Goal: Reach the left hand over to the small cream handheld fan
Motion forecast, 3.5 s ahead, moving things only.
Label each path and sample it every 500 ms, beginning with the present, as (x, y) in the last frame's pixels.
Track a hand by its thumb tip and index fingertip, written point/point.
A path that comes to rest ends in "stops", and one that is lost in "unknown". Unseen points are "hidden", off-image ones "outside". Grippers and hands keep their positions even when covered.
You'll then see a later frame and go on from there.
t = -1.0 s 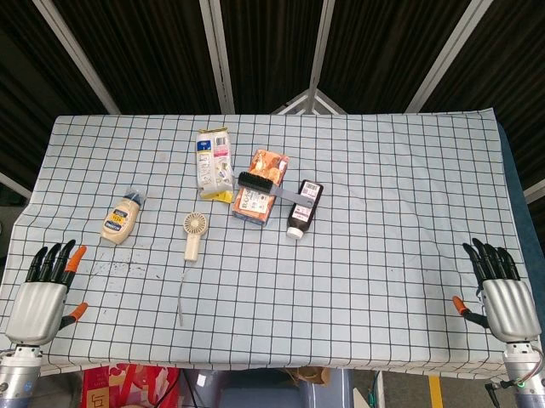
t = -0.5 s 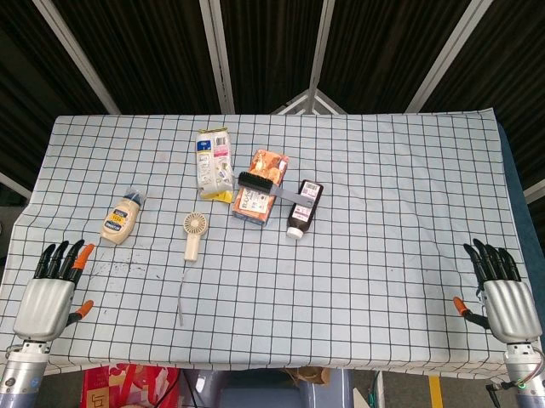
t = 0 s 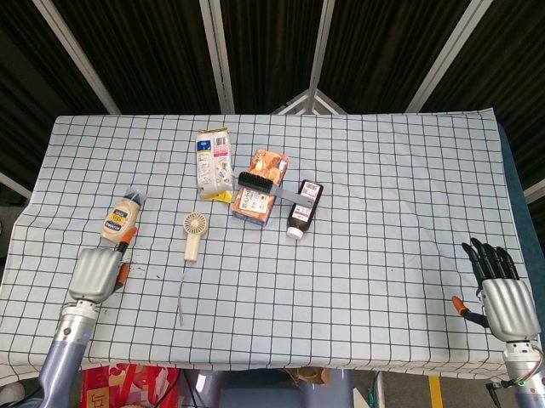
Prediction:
left robot hand: (127, 264)/(135, 228) (173, 261)/(183, 233) (182, 263)/(191, 234) (183, 265)/(192, 237) (185, 262)/(193, 235) (184, 261)/(192, 234) stops

